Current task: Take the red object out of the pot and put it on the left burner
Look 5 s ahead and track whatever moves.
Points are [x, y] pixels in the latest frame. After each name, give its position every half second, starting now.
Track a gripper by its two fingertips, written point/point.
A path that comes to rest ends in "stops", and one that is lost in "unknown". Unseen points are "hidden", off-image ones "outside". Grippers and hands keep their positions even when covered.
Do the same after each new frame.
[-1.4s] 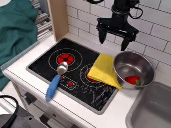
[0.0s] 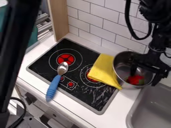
red toy strawberry: [136, 80] [132, 76] [130, 72] [126, 71] [124, 71] [121, 71] [120, 71] [118, 71] [116, 72] [115, 71] [112, 71]
steel pot: [133, 70] [127, 67] [122, 66] [120, 65] stops
black robot gripper: [132, 75]/[153, 86] [127, 70]/[148, 79] [124, 60]/[145, 69] [118, 55]/[139, 64] [114, 58]/[135, 66] [111, 61]/[132, 68] [108, 63]/[129, 69] [106, 63]/[127, 69] [104, 63]/[125, 69] [101, 67]/[122, 73] [102, 72]/[120, 77]

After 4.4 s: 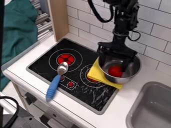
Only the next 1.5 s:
red toy strawberry: [116, 71] [113, 71] [113, 63] [114, 39]
black robot gripper: [101, 67]/[123, 72] [102, 71]/[120, 76] [104, 63]/[121, 68] [103, 40]/[120, 45]

